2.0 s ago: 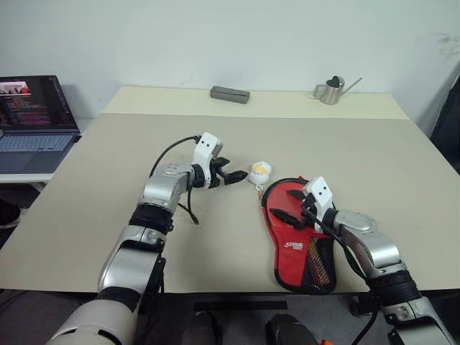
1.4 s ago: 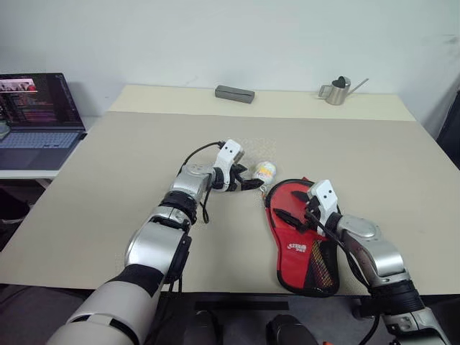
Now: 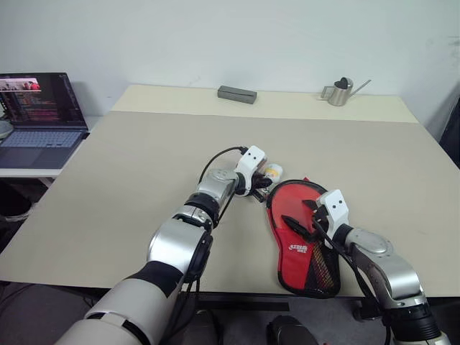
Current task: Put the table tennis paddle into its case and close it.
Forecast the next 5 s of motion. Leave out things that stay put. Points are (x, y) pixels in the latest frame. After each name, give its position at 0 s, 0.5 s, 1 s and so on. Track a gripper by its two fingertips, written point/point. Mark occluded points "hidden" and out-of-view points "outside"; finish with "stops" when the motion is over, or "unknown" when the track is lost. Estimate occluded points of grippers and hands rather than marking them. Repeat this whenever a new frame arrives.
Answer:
white plush zipper charm: (272, 174) (266, 170) (271, 175) (275, 166) (278, 163) (278, 161) (285, 166) (282, 168) (274, 169) (264, 168) (271, 168)
red and black paddle case: (304, 237) (299, 235) (299, 237) (302, 241) (302, 242) (302, 242) (301, 242) (299, 242) (296, 241) (294, 241) (299, 241)
left gripper: (273, 182)/(267, 175) (267, 178)/(261, 172) (272, 183)/(267, 177) (276, 173)/(272, 167) (278, 169)/(274, 164) (279, 166)/(275, 161) (288, 171)/(284, 164) (285, 165)/(280, 155) (277, 154)/(269, 139) (257, 154)/(248, 135) (266, 176)/(257, 157)
right gripper: (281, 216)/(301, 201) (277, 216)/(296, 203) (277, 219)/(296, 203) (282, 228)/(300, 210) (284, 234)/(302, 216) (285, 238)/(304, 220) (283, 240)/(303, 222) (280, 239)/(301, 221) (277, 237)/(297, 220) (276, 236)/(295, 219) (304, 225)/(322, 205)

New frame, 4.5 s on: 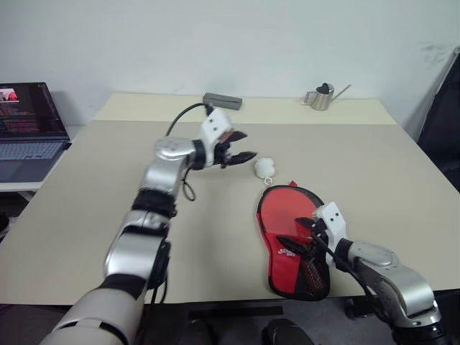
white plush zipper charm: (264, 168) (271, 168) (278, 167) (280, 167) (280, 167) (281, 167) (273, 172) (268, 175) stops
red and black paddle case: (294, 241) (299, 241) (304, 242) (307, 242) (308, 243) (308, 243) (300, 242) (296, 243) stops
left gripper: (257, 154)/(248, 135) (266, 176)/(257, 157) (274, 199)/(266, 178) (294, 215)/(286, 192) (312, 224)/(303, 199) (327, 232)/(317, 205) (318, 230)/(306, 203) (313, 229)/(300, 203) stops
right gripper: (276, 236)/(295, 219) (304, 225)/(322, 205) (333, 213)/(350, 192) (343, 208)/(361, 186) (345, 207)/(362, 184) (345, 206)/(362, 183) (344, 185)/(364, 162) (328, 152)/(348, 136) (291, 138)/(311, 130) (270, 157)/(290, 151) (255, 172)/(271, 162)

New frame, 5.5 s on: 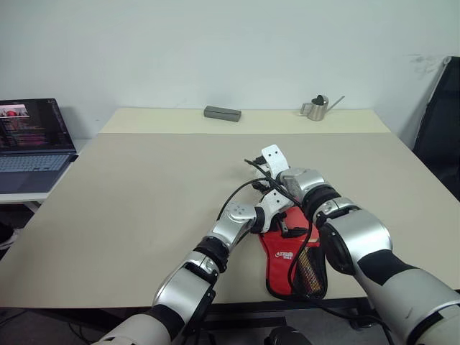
white plush zipper charm: (265, 175) (270, 174) (275, 173) (283, 167) (300, 168) (329, 185) (339, 216) (360, 241) (372, 273) (382, 303) (369, 293)
red and black paddle case: (294, 244) (294, 244) (293, 244) (294, 245) (295, 246) (295, 247) (297, 248) (300, 250) (305, 255) (311, 261) (308, 259)
left gripper: (310, 230)/(298, 205) (310, 231)/(298, 205) (310, 232)/(298, 205) (311, 233)/(298, 206) (311, 234)/(299, 207) (312, 235)/(300, 208) (313, 236)/(301, 209) (316, 239)/(305, 211) (323, 243)/(312, 214) (330, 248)/(320, 218) (327, 247)/(316, 217)
right gripper: (252, 185)/(257, 162) (260, 182)/(264, 165) (268, 179)/(273, 168) (277, 171)/(283, 165) (295, 172)/(301, 166) (326, 189)/(332, 183) (340, 224)/(343, 216) (364, 244)/(370, 238) (374, 278)/(380, 270) (382, 312)/(388, 301) (357, 335)/(374, 315)

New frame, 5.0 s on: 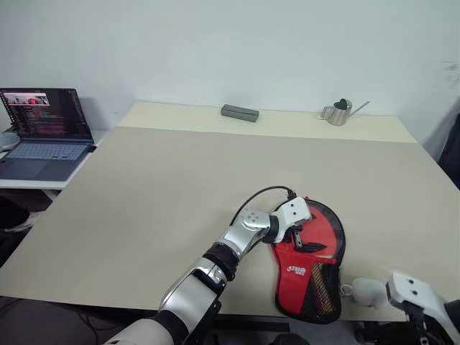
white plush zipper charm: (369, 293) (372, 294) (372, 294) (371, 293) (370, 296) (383, 323) hidden hidden hidden (387, 295) (331, 336)
right gripper: (357, 335)/(374, 315) (377, 296)/(382, 268) (359, 310)/(361, 274) (356, 305)/(359, 277) (362, 303)/(365, 287) (374, 331)/(379, 312) (355, 344)/(360, 344) (350, 344)/(354, 344) (360, 344)/(364, 344) (370, 300)/(366, 277) (364, 277)/(364, 243)

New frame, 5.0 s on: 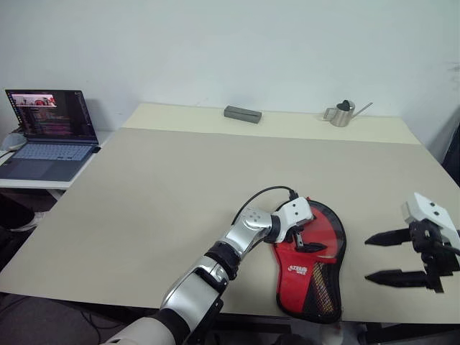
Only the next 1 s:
red and black paddle case: (309, 259) (312, 255) (316, 252)
left gripper: (327, 247)/(317, 218) (282, 214)/(269, 188) (238, 188)/(221, 163)
right gripper: (364, 277)/(364, 243) (364, 241)/(371, 214) (363, 203)/(376, 183)

